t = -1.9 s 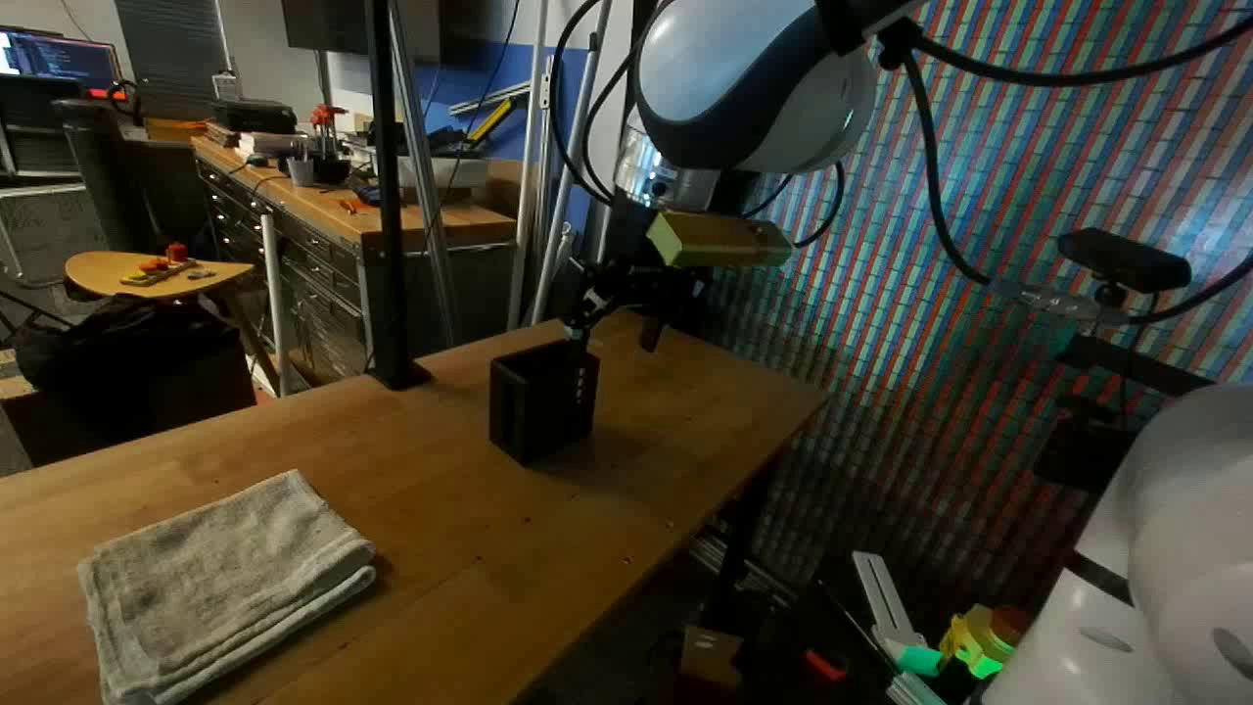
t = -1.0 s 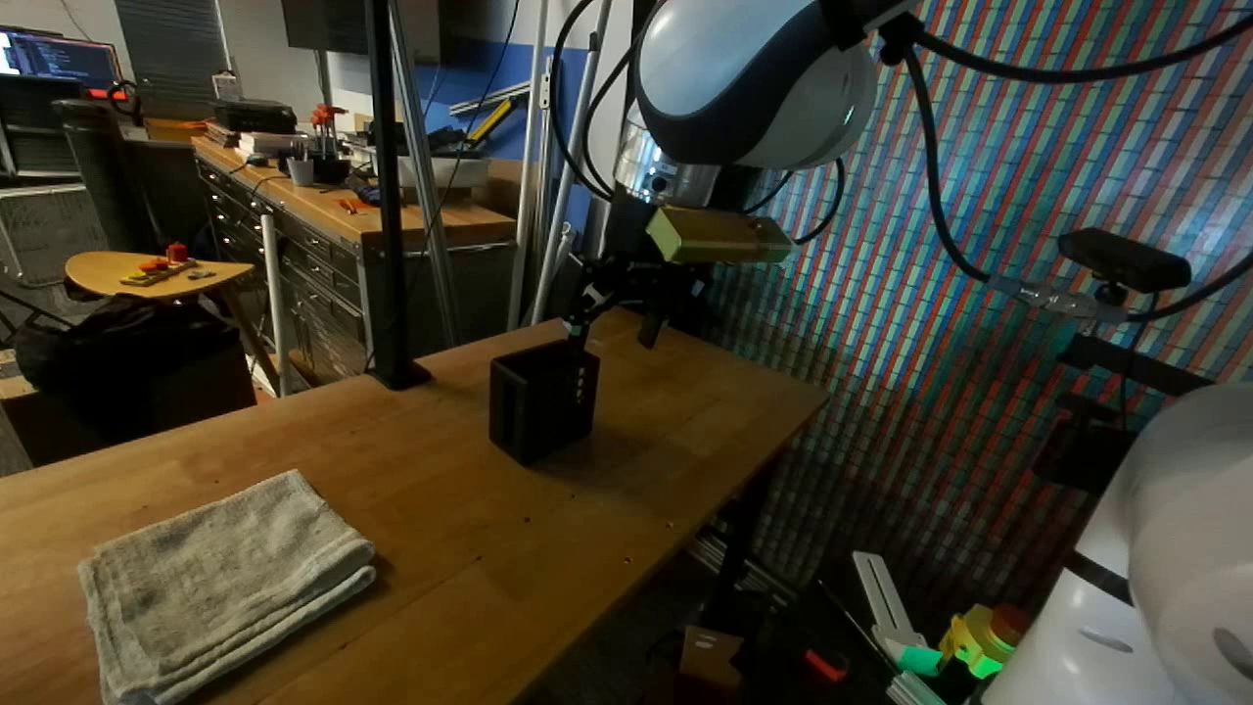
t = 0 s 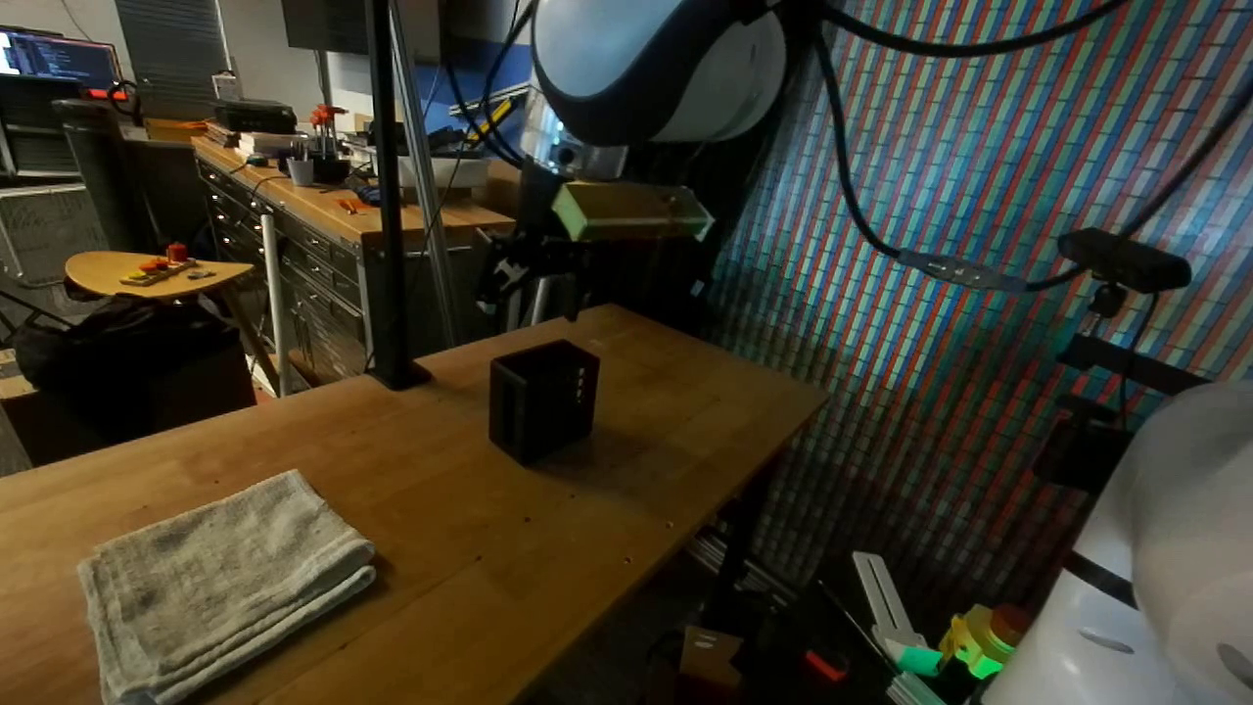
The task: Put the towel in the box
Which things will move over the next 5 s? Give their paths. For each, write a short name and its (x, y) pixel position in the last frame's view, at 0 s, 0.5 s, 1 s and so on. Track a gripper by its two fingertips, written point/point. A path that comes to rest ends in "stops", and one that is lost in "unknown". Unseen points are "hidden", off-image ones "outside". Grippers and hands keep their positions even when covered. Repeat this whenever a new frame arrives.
light grey towel: (221, 580) (221, 580) (221, 580) (221, 580) (221, 580) (221, 583) (219, 585) (214, 571) (275, 507) (378, 424) (480, 355)
gripper: (562, 316)/(491, 330) (437, 330)/(356, 354) (331, 406)/(237, 442) (274, 466)/(177, 513) (268, 516)/(179, 571) (263, 541)/(183, 595) (234, 559)/(202, 581) (205, 560)/(197, 565) (251, 476)/(244, 480) (358, 392)/(352, 396) (462, 317)/(457, 319)

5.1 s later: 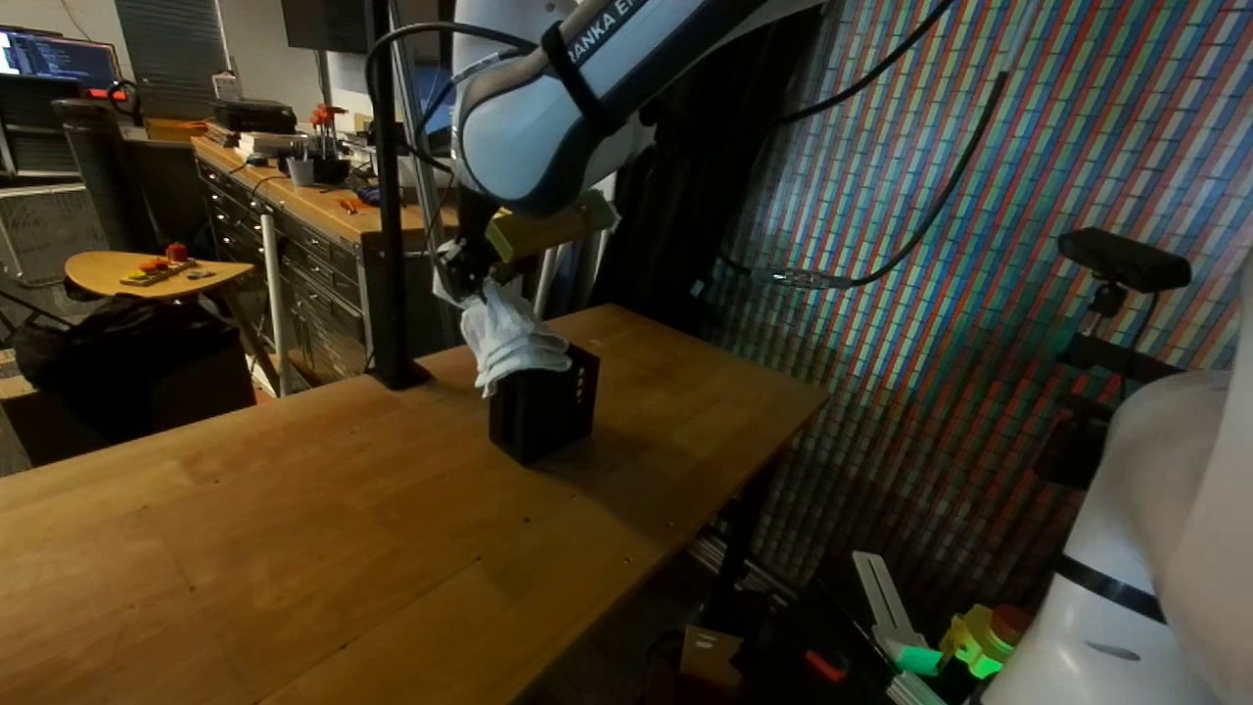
light grey towel: (507, 337) (552, 326) (544, 370) (533, 366) (521, 361) (515, 359) (520, 361) stops
gripper: (491, 302)/(487, 304) (546, 302)/(542, 305) (535, 364)/(531, 366) (509, 368)/(505, 370) (501, 369)/(496, 371) (504, 365)/(498, 368) (524, 345)/(505, 356) (541, 315)/(508, 337) (547, 308)/(534, 318) (546, 331)/(542, 334) (546, 335)/(542, 338)

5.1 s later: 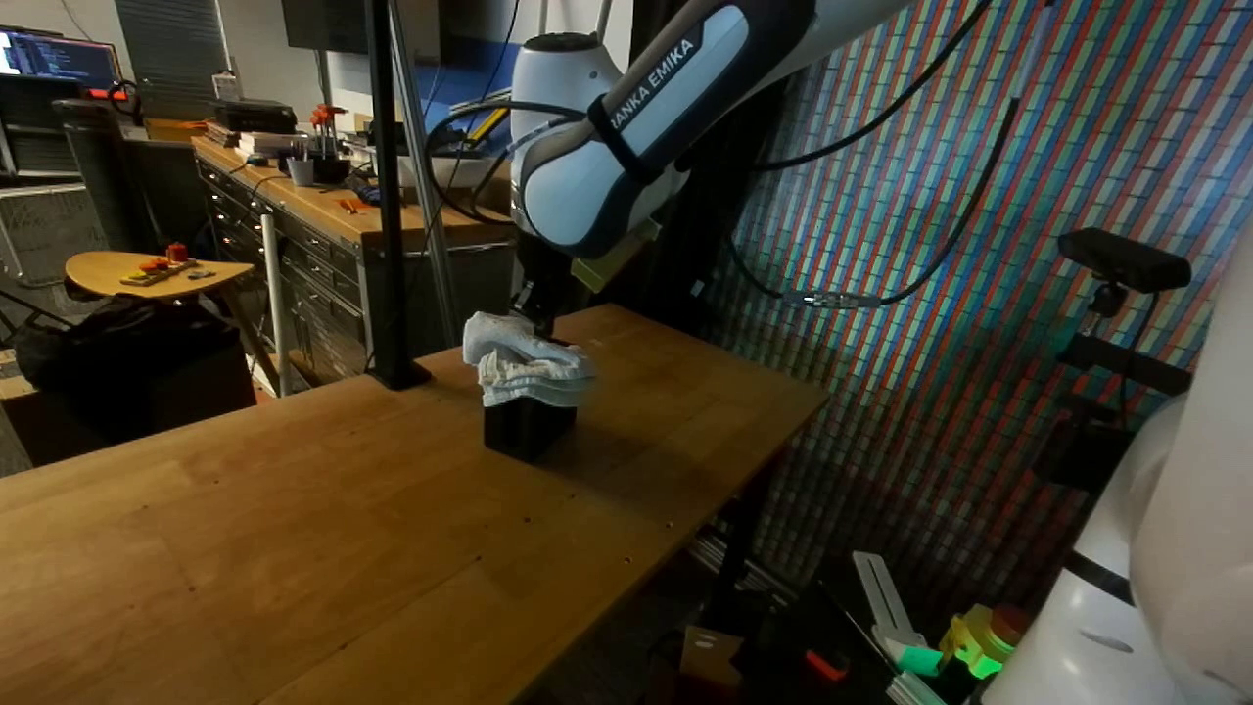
gripper: (546, 332)/(542, 335) (543, 350)/(540, 353) (542, 359)/(539, 362) (533, 391)/(530, 393) (525, 405)/(522, 408) (528, 403)/(525, 406) (545, 356)/(541, 359) (540, 323)/(537, 326) (532, 308)/(524, 316) (531, 322)/(512, 342) (521, 332)/(509, 346)

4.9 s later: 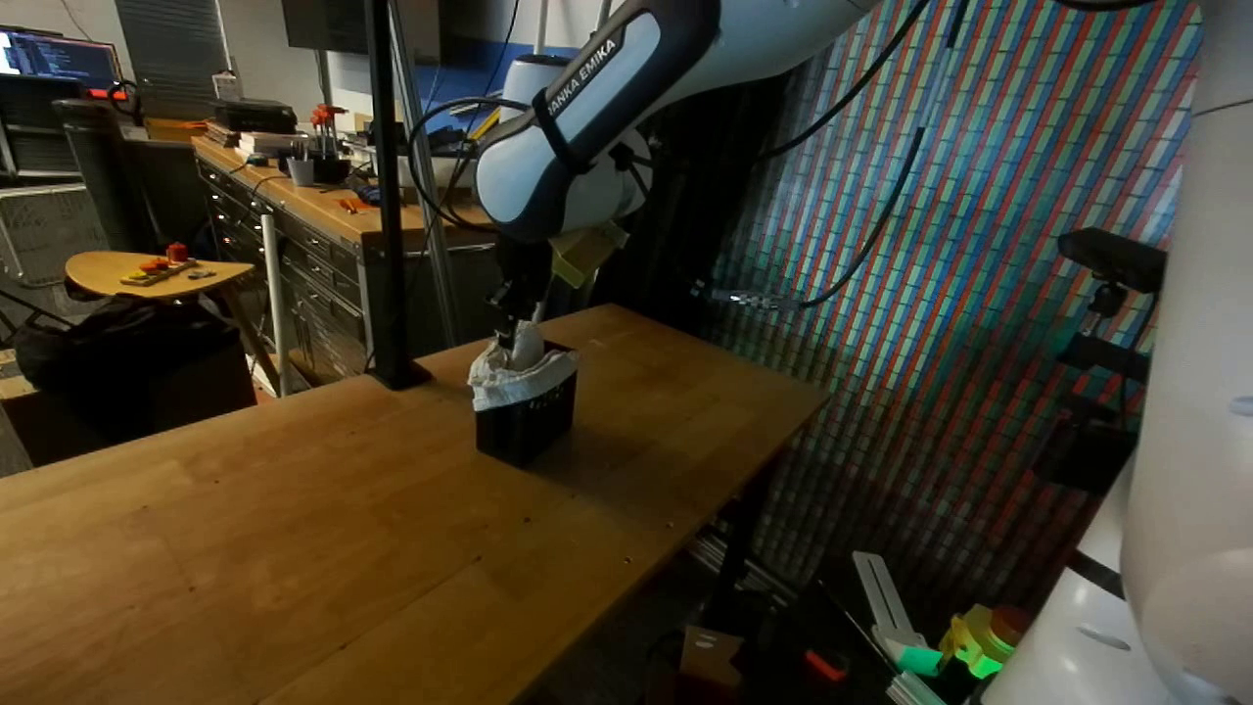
light grey towel: (523, 376) (521, 372) (523, 379) (525, 390) (525, 401) (527, 399) (527, 407) (529, 423) (528, 436) (518, 439) (512, 436)
black perforated box: (525, 405) (525, 404) (527, 411) (529, 422) (529, 433) (529, 433) (531, 436) (537, 443) (537, 449) (526, 453) (519, 450)
gripper: (523, 331)/(508, 346) (516, 337)/(514, 340) (520, 341)/(517, 344) (520, 355)/(516, 359) (524, 359)/(520, 363) (534, 354)/(530, 358) (542, 373)/(537, 377) (547, 392)/(542, 397) (540, 449)/(536, 453) (530, 453)/(526, 457) (532, 427)/(520, 439)

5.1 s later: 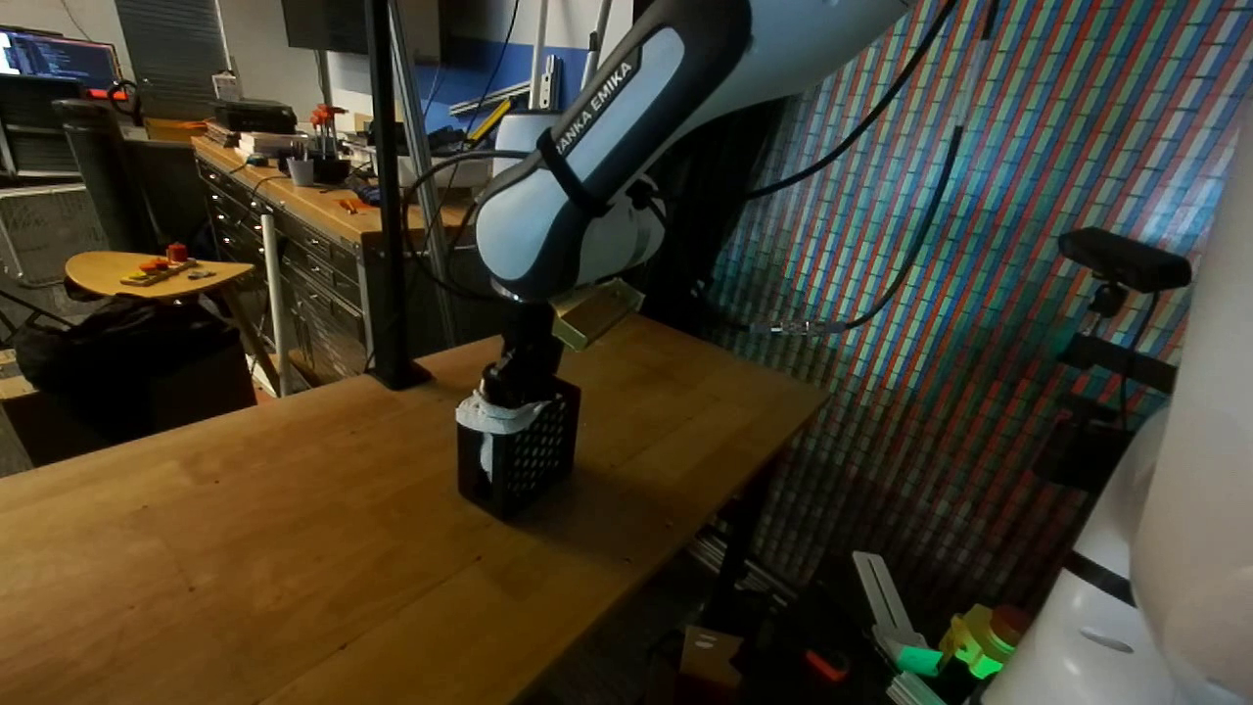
gripper: (534, 406)/(516, 422) (531, 345)/(511, 362) (520, 332)/(500, 353) (480, 351)/(455, 383) (489, 370)/(466, 403) (508, 372)/(486, 403) (518, 376)/(497, 406) (512, 395)/(493, 420) (503, 409)/(500, 413) (503, 405)/(499, 411) (506, 395)/(501, 401)

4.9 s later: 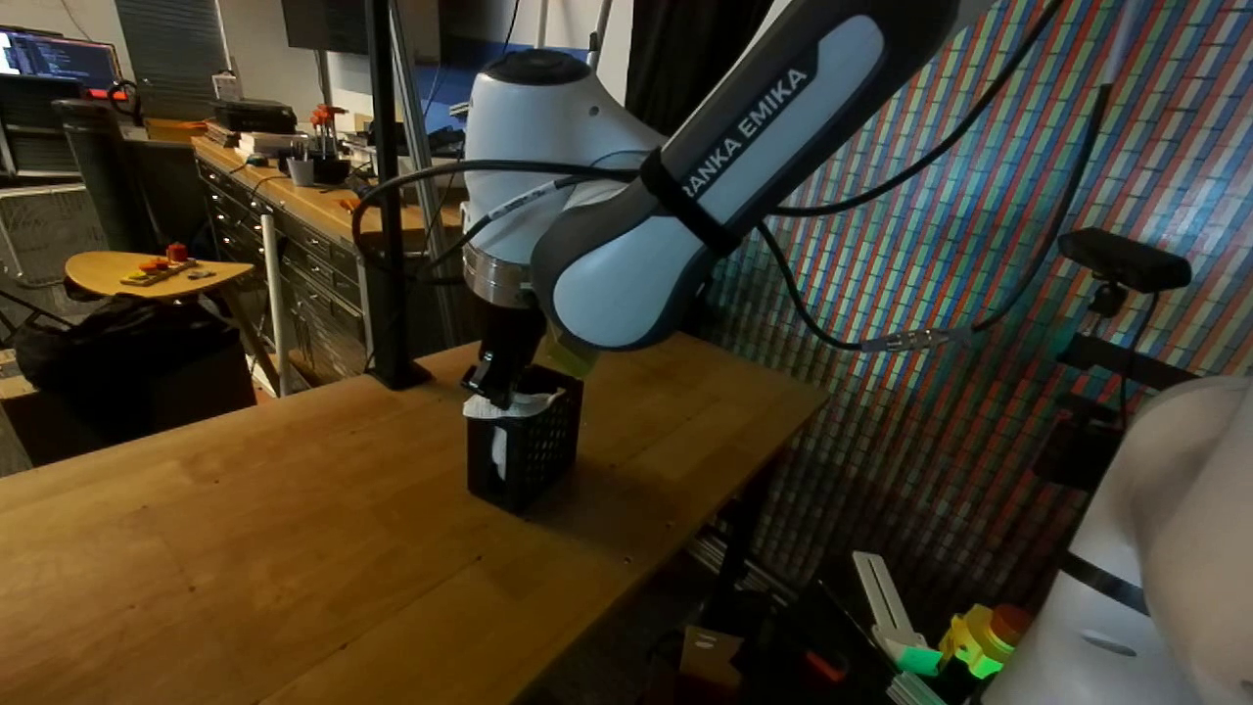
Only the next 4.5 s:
gripper: (504, 398)/(499, 403) (519, 391)/(515, 397) (534, 390)/(530, 395) (537, 424)/(533, 429) (528, 438)/(525, 442) (533, 432)/(524, 444) (542, 392)/(520, 416) (548, 343)/(530, 362) (549, 325)/(547, 327) (551, 338)/(547, 342)

